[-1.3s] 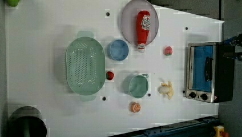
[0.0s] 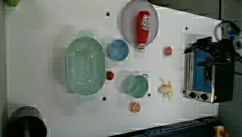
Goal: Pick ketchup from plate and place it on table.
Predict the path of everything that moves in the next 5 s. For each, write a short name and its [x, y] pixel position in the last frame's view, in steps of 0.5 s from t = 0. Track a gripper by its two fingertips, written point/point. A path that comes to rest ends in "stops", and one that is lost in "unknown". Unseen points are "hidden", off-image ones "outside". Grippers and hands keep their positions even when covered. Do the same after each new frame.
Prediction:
red ketchup bottle: [143, 30] [143, 30] [143, 30] [143, 30] [143, 29] [144, 28] [152, 28] [176, 27] [189, 44] [176, 67] [163, 75]
black robot gripper: [184, 53]/[197, 64] [165, 46]/[178, 54] [147, 39]/[159, 44] [139, 36]/[150, 39] [136, 30]/[146, 33] [137, 28]/[147, 30] [146, 28]/[156, 31] [169, 26]/[180, 30] [182, 42]/[193, 46] [170, 65]/[180, 68] [157, 73]/[168, 76]

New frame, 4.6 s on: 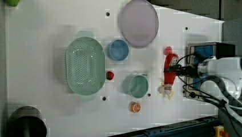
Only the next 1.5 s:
red ketchup bottle: [171, 73] [161, 76] [157, 75] [157, 75]
black robot gripper: [164, 70]/[174, 74] [155, 74]/[165, 77] [159, 72]/[170, 77] [200, 52]/[206, 66]

